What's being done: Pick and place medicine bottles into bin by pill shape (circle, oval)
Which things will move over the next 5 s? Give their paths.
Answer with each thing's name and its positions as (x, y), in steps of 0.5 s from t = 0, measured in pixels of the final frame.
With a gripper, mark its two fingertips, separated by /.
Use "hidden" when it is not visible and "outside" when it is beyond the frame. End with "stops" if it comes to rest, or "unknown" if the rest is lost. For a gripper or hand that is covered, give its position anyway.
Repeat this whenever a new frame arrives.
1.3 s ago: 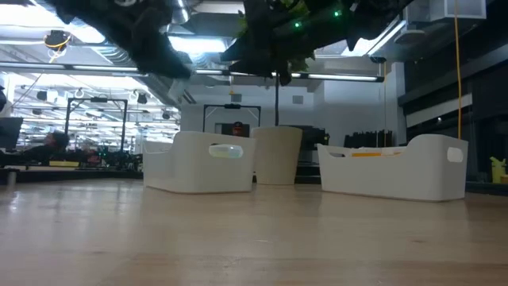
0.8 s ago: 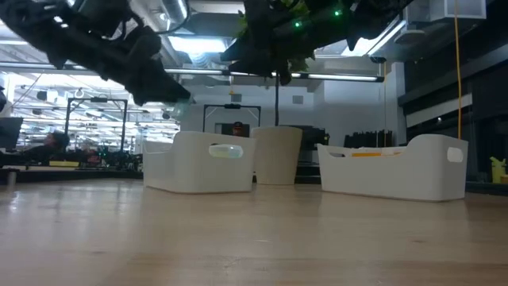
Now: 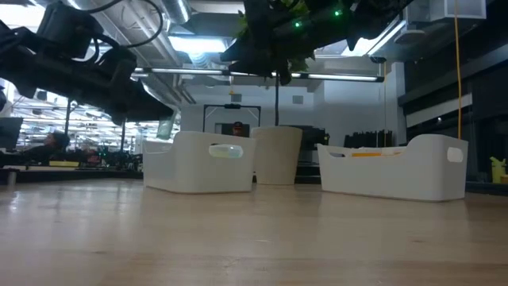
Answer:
translucent green medicine bottle: (167, 124) (164, 131) (164, 140) (164, 145) (164, 147) (164, 148) hidden hidden hidden hidden hidden
robot's left gripper: (172, 115)/(173, 113) (170, 121)/(172, 120) (171, 131)/(174, 130) (169, 138)/(171, 137) (171, 140)/(173, 138) (170, 140)/(173, 138) (169, 143)/(172, 141) (178, 117)/(181, 113) (173, 62)/(172, 52) (150, 101)/(145, 94) (136, 109)/(129, 103)
robot's right gripper: (221, 55)/(229, 65) (221, 55)/(229, 65) (222, 58)/(230, 67) (222, 58)/(230, 67) (222, 58)/(230, 67) (222, 58)/(230, 67) (224, 64)/(232, 73) stops

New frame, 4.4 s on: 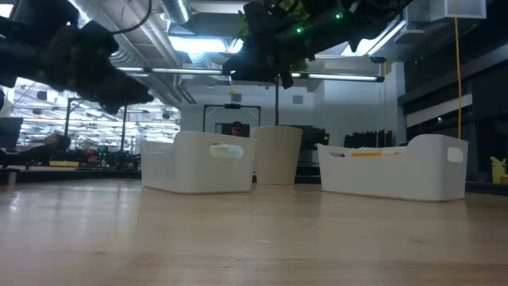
robot's left gripper: (156, 94)/(153, 87) (136, 110)/(130, 104) (135, 113)/(127, 108) stops
robot's right gripper: (224, 65)/(232, 73) (224, 65)/(232, 73) (224, 64)/(231, 73) (224, 64)/(231, 73) (224, 65)/(231, 72) (224, 66)/(232, 74) outside outside outside outside/(419, 2) outside/(429, 2)

